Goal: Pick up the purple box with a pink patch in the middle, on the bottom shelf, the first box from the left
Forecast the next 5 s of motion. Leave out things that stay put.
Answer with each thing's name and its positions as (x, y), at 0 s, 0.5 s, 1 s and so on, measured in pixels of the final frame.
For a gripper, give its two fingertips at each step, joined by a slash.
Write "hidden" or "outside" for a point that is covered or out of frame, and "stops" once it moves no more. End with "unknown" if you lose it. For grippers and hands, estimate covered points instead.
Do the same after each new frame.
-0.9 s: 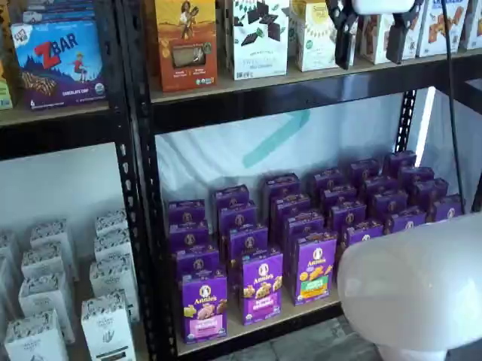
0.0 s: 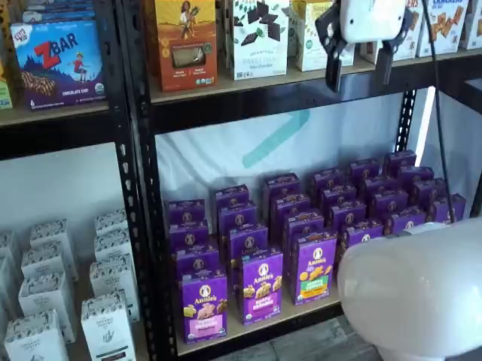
white gripper with black fingers: (335, 92)/(383, 86) (322, 131)/(367, 125) (309, 170)/(351, 165) (300, 197)/(341, 191) (293, 222)/(332, 217) (285, 246)/(324, 241) (282, 262)/(319, 256) (276, 274)/(313, 268) (266, 277)/(302, 270) (253, 276)/(288, 269) (239, 276)/(274, 269)

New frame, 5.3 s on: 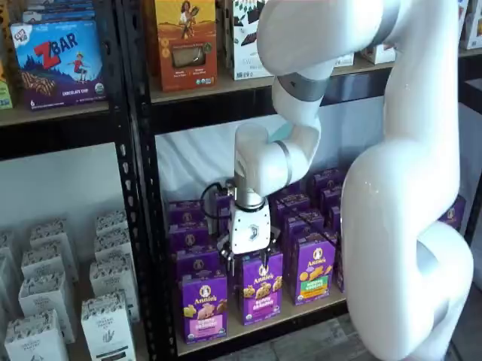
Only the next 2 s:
white gripper with black fingers: (232, 276)/(266, 269) (226, 275)/(259, 268) (222, 272)/(254, 266) stops

